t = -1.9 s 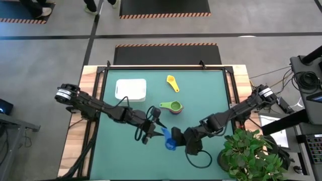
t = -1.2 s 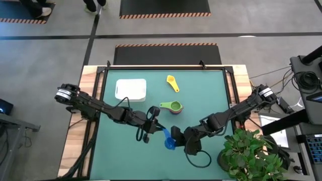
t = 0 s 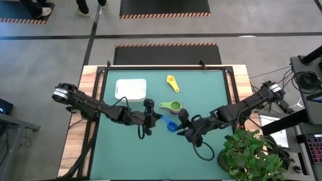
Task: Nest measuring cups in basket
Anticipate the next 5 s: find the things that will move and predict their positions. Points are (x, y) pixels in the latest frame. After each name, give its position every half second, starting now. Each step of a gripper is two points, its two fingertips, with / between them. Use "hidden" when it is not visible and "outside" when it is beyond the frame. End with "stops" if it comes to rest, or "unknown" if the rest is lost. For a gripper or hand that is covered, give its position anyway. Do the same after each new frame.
blue measuring cup: (170, 124) (173, 110) (172, 105) stops
left gripper: (163, 116)/(163, 117) (163, 105)/(163, 107) (162, 102)/(162, 104) (162, 104)/(163, 106) (162, 101)/(163, 103) (163, 102)/(164, 104) (161, 103)/(163, 105) (160, 103)/(162, 107) (156, 103)/(159, 110) (153, 102)/(154, 108) (147, 93)/(149, 99)
right gripper: (176, 130)/(177, 134) (179, 121)/(179, 124) (180, 119)/(181, 122) (181, 119)/(182, 122) (181, 119)/(182, 122) (181, 119)/(182, 122) (181, 119)/(182, 122) (181, 119)/(182, 122) (181, 119)/(181, 122) (180, 115)/(179, 119) (175, 105)/(175, 108)

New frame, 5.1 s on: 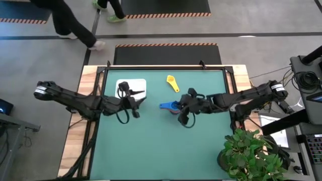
yellow measuring cup: (173, 83) (173, 83) (173, 83) (173, 83) (173, 83) (173, 83) (173, 83) (172, 82) (169, 84) (168, 109) (168, 124)
left gripper: (145, 91)/(147, 97) (145, 89)/(147, 95) (145, 89)/(147, 95) (145, 89)/(147, 95) (145, 89)/(147, 96) (145, 89)/(147, 96) (145, 89)/(147, 96) (145, 89)/(147, 96) (146, 93)/(148, 99) (151, 110)/(150, 116) (158, 124)/(156, 130)
right gripper: (174, 103)/(174, 106) (169, 96)/(169, 99) (172, 92)/(170, 95) (174, 88)/(171, 91) (176, 85)/(172, 89) (176, 86)/(173, 88) (176, 86)/(173, 88) (175, 86)/(173, 87) (173, 86)/(172, 88) (175, 108)/(175, 111) (174, 121)/(175, 124)

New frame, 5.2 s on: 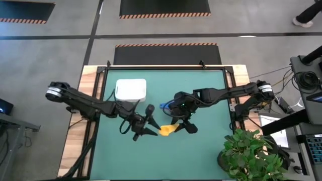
yellow measuring cup: (169, 129) (169, 129) (169, 129) (168, 128) (166, 119) (163, 103) (164, 101) (167, 102) (169, 103) (171, 105) (172, 105)
left gripper: (161, 129)/(158, 135) (161, 130)/(159, 134) (161, 131)/(160, 133) (161, 129)/(161, 131) (162, 120)/(161, 122) (163, 105)/(163, 107) (166, 104)/(167, 105) (169, 105)/(171, 106) (171, 106)/(173, 107) (173, 108)/(175, 109) (174, 108)/(175, 109)
right gripper: (174, 125)/(175, 128) (174, 125)/(175, 129) (173, 125)/(175, 130) (171, 119)/(174, 127) (171, 113)/(175, 122) (176, 116)/(181, 124) (184, 129)/(191, 138) (190, 135)/(198, 144) stops

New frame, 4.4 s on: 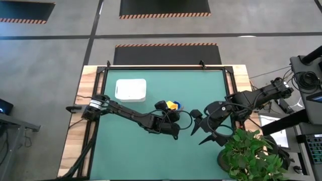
left gripper: (173, 108)/(175, 109) (174, 108)/(175, 109) (174, 108)/(176, 109) (173, 108)/(178, 111) (170, 106)/(174, 111) (168, 104)/(170, 108) (167, 103)/(168, 106) (166, 102)/(166, 104) (165, 103)/(165, 105) (165, 105)/(165, 107) (165, 106)/(165, 108)

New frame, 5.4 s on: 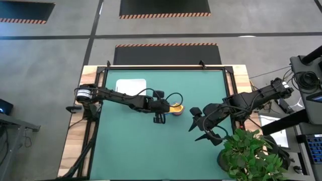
left gripper: (165, 108)/(165, 110) (166, 110)/(166, 112) (166, 115)/(166, 117) (165, 113)/(165, 115) (164, 111)/(164, 113) (162, 109)/(163, 111) (163, 111)/(164, 113) (165, 108)/(165, 110) stops

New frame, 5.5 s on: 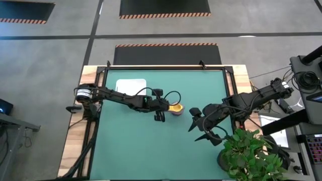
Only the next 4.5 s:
left gripper: (165, 106)/(165, 108) (166, 105)/(167, 109) (169, 105)/(170, 112) (173, 108)/(176, 117) (176, 110)/(180, 120) (176, 108)/(179, 118) (175, 107)/(178, 116) (174, 108)/(176, 114) stops
right gripper: (188, 132)/(194, 141) (188, 132)/(194, 141) (188, 132)/(194, 141) (188, 132)/(194, 141) (192, 131)/(198, 140) (195, 129)/(202, 138) (195, 128)/(202, 137) (197, 127)/(203, 137) (199, 126)/(205, 135) (199, 126)/(205, 136)

